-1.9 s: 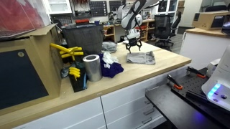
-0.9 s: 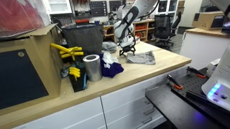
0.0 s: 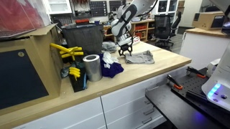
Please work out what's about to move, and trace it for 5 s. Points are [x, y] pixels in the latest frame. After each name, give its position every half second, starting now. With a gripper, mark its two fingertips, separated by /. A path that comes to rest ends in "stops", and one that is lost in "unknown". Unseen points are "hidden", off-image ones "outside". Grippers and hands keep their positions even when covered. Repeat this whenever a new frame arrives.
grey cloth: [140, 58] [139, 58] [136, 57] [134, 57] [131, 56] [131, 56] [135, 54] [135, 54] [137, 55] [139, 55] [139, 54]
gripper: [131, 56]/[126, 58] [129, 56]/[128, 57] [127, 54]/[126, 55] [125, 50]/[124, 50] [125, 50]/[124, 50] [128, 49]/[127, 49] [135, 47]/[134, 47] [134, 47]/[133, 48] [137, 46]/[136, 47] [141, 48]/[140, 48] [143, 47]/[140, 49]

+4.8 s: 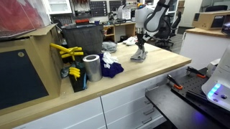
gripper: [142, 48]/[141, 49] [143, 45]/[139, 49] [140, 39]/[134, 43] [138, 43]/[130, 45] [142, 46]/[138, 47] [142, 49]/[142, 49] [146, 48]/[146, 48] [147, 52]/[147, 52] [152, 56]/[152, 56] [150, 55]/[150, 55] [143, 45]/[143, 45]

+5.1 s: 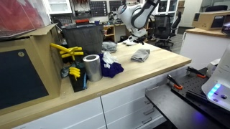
gripper: [143, 44]/[143, 44] [147, 48]/[147, 48] [148, 51]/[148, 51] [147, 53]/[147, 53] [148, 53]/[148, 53] [148, 48]/[148, 48] [144, 41]/[143, 41] [143, 36]/[136, 39] [141, 35]/[131, 38] [140, 33]/[130, 36] [139, 28]/[130, 31]

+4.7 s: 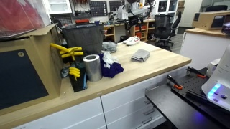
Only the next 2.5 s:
gripper: [140, 31]/[130, 34] [139, 27]/[130, 29] [141, 26]/[132, 26] [144, 22]/[135, 23] [146, 20]/[136, 20] [149, 13]/[139, 14]

